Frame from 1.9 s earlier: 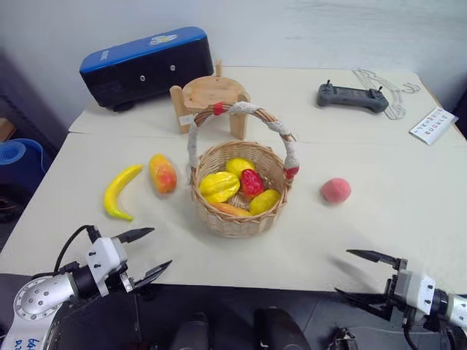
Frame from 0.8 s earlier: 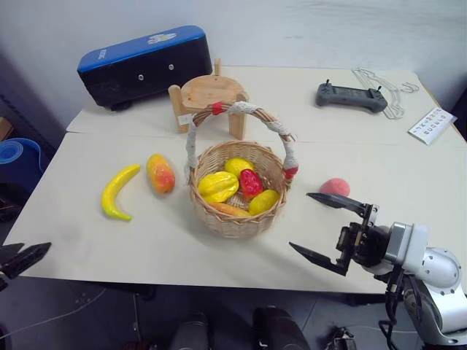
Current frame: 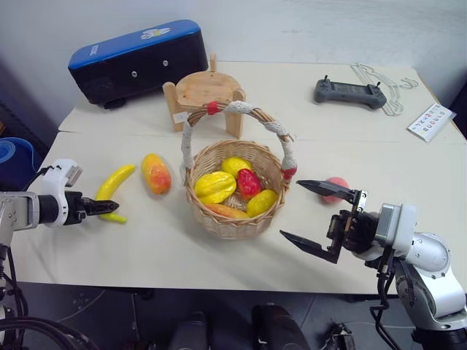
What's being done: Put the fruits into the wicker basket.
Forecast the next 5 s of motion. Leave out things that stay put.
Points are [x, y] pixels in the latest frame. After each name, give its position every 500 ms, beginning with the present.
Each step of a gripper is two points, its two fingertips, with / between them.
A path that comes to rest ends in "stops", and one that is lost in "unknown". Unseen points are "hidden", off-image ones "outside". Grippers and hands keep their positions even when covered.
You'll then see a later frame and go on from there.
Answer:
yellow banana: [112, 192] [82, 207] [157, 198] [232, 189] [244, 187] stops
orange mango: [161, 174] [187, 171] [187, 171] [187, 171] [187, 171] [187, 171] [187, 171] [190, 168] [200, 169] [227, 177] [245, 195]
left gripper: [115, 207]/[120, 205] [71, 211]/[78, 214] [144, 184]/[152, 196] [216, 156]/[225, 178] [130, 175]/[146, 196] [102, 186]/[121, 203] [153, 169]/[168, 181] [184, 163]/[195, 172] [192, 164]/[203, 178] [217, 165]/[223, 197] [235, 165]/[237, 203]
right gripper: [296, 182]/[279, 230] [300, 182]/[282, 227] [320, 173]/[297, 215] [341, 165]/[311, 204] [340, 160]/[311, 197] [337, 162]/[310, 206] [338, 161]/[310, 205] [335, 159]/[305, 202] [334, 161]/[305, 203] [342, 175]/[315, 210] [371, 203]/[341, 231]

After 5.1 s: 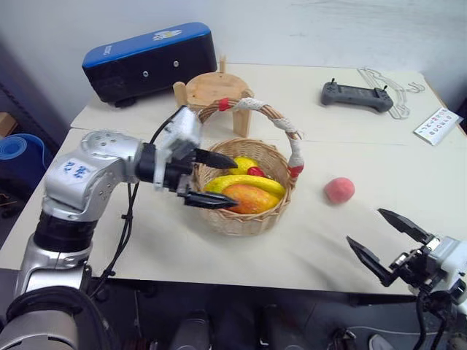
yellow banana: [243, 187] [243, 187] [243, 187] [243, 187] [243, 187] [243, 187] [243, 187] [243, 187] [245, 187] [272, 180] [348, 152]
orange mango: [249, 199] [243, 200] [243, 200] [243, 200] [243, 200] [243, 200] [243, 200] [243, 200] [245, 201] [272, 195] [341, 163]
pink peach: [336, 190] [336, 190] [336, 190] [333, 186] [274, 201] [228, 177] [209, 173] [211, 164] [218, 166] [254, 157] [341, 129]
wicker basket: [239, 178] [239, 178] [239, 178] [239, 178] [239, 178] [239, 178] [239, 178] [239, 178] [242, 178] [274, 170] [354, 142]
left gripper: [238, 166]/[240, 203] [134, 131]/[147, 167] [159, 166]/[161, 203] [165, 167]/[167, 205] [158, 173]/[162, 209] [157, 175]/[163, 209] [158, 172]/[163, 208] [160, 166]/[165, 202] [163, 161]/[168, 197] [169, 159]/[174, 194] [181, 154]/[183, 189]
right gripper: [377, 209]/[347, 236] [414, 250]/[382, 265] [345, 166]/[321, 184] [328, 171]/[312, 182] [251, 179]/[245, 209] [220, 155]/[199, 176] [242, 179]/[237, 219] [310, 173]/[303, 201] [275, 154]/[272, 174] [307, 162]/[305, 169] [391, 144]/[384, 149]

